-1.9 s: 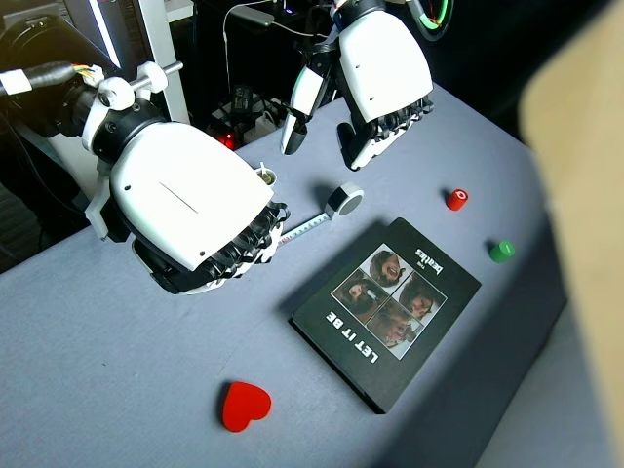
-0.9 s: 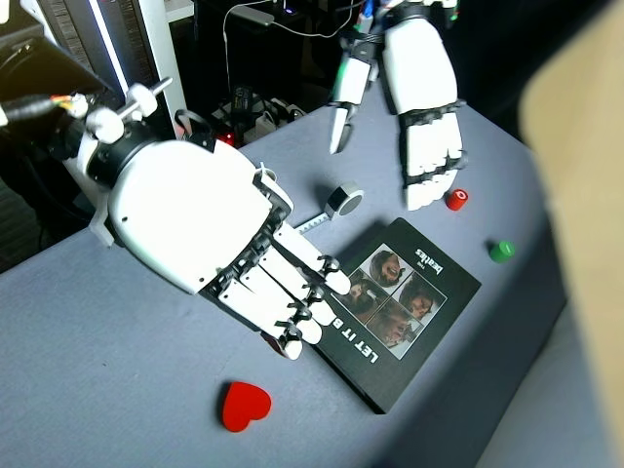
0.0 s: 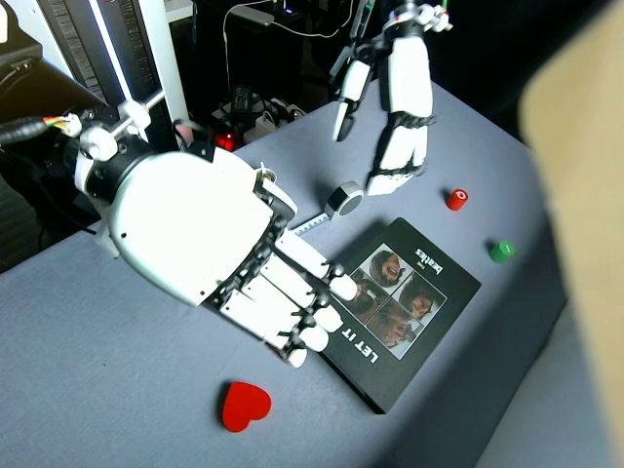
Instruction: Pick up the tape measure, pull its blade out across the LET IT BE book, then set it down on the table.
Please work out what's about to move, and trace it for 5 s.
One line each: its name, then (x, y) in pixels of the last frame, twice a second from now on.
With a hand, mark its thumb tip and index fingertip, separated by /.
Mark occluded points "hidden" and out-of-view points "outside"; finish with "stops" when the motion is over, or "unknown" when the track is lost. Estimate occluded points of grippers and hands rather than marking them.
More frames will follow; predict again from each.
grey tape measure: (344, 200) (344, 200) (344, 200) (344, 200) (344, 200) (344, 200) (342, 199) (340, 199) (343, 197) (359, 190) (375, 182)
left robot hand: (291, 224)/(351, 292) (293, 222)/(353, 284) (293, 222)/(353, 282) (293, 222)/(353, 282) (294, 221)/(354, 280) (294, 220)/(354, 278) (294, 219)/(354, 277) (294, 219)/(355, 277) (299, 220)/(358, 274) (320, 225)/(374, 264) (342, 230)/(391, 254)
right robot hand: (338, 137)/(371, 191) (330, 149)/(354, 193) (336, 166)/(368, 208) (339, 168)/(371, 207) (337, 171)/(368, 209) (331, 175)/(362, 211) (327, 179)/(357, 214) (327, 183)/(356, 218) (330, 185)/(359, 218) (344, 176)/(373, 208) (359, 168)/(387, 197)

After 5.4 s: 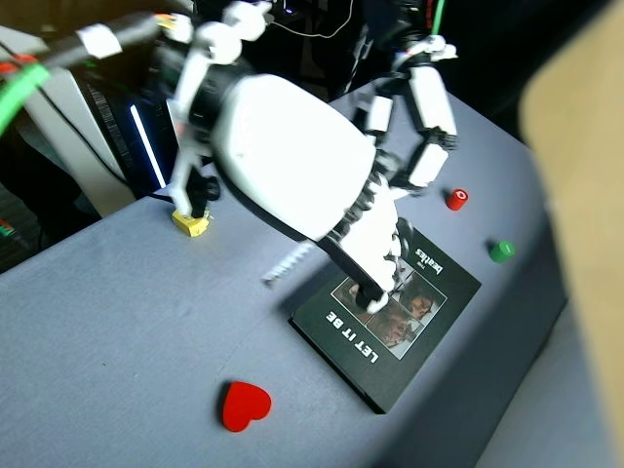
grey tape measure: (388, 176) (426, 182) (440, 183) (449, 184) stops
left robot hand: (359, 234)/(404, 246) (385, 252)/(428, 264) (389, 266)/(431, 277) (386, 277)/(427, 287) (375, 280)/(414, 291) (370, 282)/(408, 294) (368, 282)/(405, 294) (367, 283)/(402, 294) (367, 282)/(381, 289) (355, 298)/(363, 304) (339, 324)/(347, 329)
right robot hand: (371, 162)/(398, 189) (408, 170)/(435, 202) (421, 173)/(448, 206) (429, 178)/(455, 209) (430, 181)/(456, 210) stops

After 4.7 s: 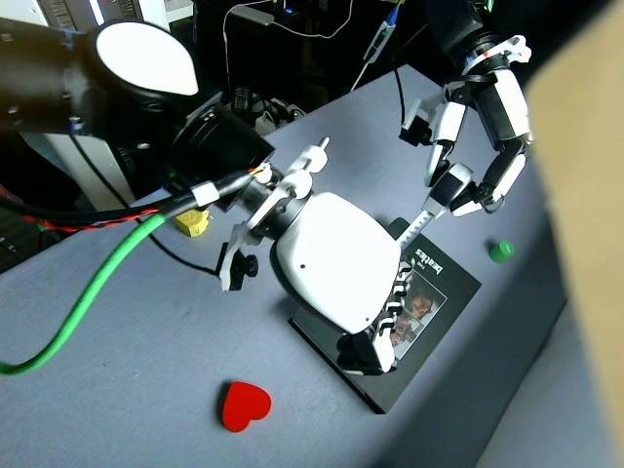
grey tape measure: (449, 187) (450, 187) (451, 187) (450, 187) (450, 187) (450, 187) (450, 187) (448, 187) (454, 191) (462, 195) (468, 200)
left robot hand: (347, 310)/(355, 316) (334, 332)/(342, 338) (317, 367)/(325, 372) (296, 398)/(304, 404) (287, 418)/(295, 423) (279, 432)/(287, 438) (274, 430)/(296, 439) (298, 370)/(375, 406) (314, 319)/(400, 358) (326, 273)/(407, 308) (336, 235)/(412, 267)
right robot hand: (430, 182)/(456, 211) (431, 183)/(457, 212) (432, 183)/(459, 212) (430, 183)/(458, 212) (431, 183)/(459, 212) (431, 183)/(459, 212) (431, 183)/(458, 212) (430, 183)/(456, 211) (436, 186)/(461, 213) (444, 190)/(469, 216) (451, 195)/(475, 219)

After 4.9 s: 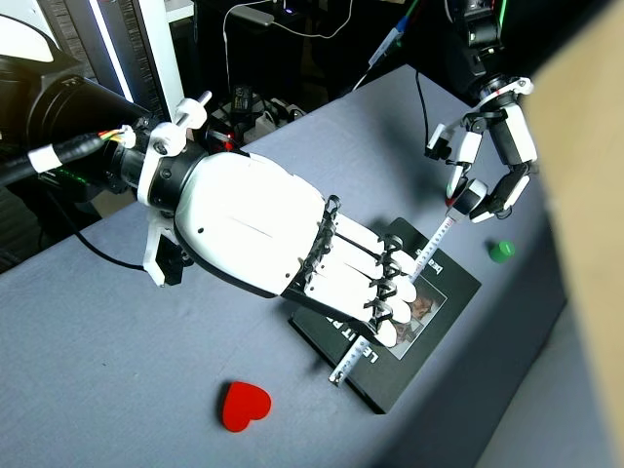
grey tape measure: (468, 199) (469, 202) (471, 205) (470, 206) (472, 201) (438, 175) (403, 164) (385, 175) (377, 175) (377, 182) (377, 188)
left robot hand: (336, 236)/(412, 268) (336, 230)/(409, 262) (336, 229)/(408, 261) (336, 229)/(407, 262) (336, 229)/(407, 262) (335, 230)/(404, 263) (333, 231)/(402, 265) stops
right robot hand: (450, 194)/(475, 218) (451, 198)/(476, 222) (453, 200)/(477, 225) (453, 201)/(476, 225) (454, 196)/(479, 222) (423, 170)/(444, 197) (390, 158)/(407, 184) (372, 168)/(388, 193) (365, 169)/(380, 193) (380, 170)/(414, 204) (395, 171)/(448, 215)

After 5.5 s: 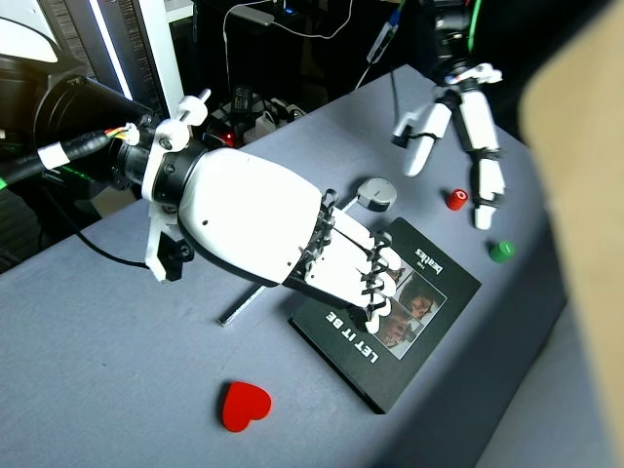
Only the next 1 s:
left robot hand: (331, 232)/(397, 264) (322, 236)/(365, 271) (304, 246)/(318, 254)
right robot hand: (409, 173)/(483, 225) (446, 200)/(502, 249) (417, 209)/(458, 214)

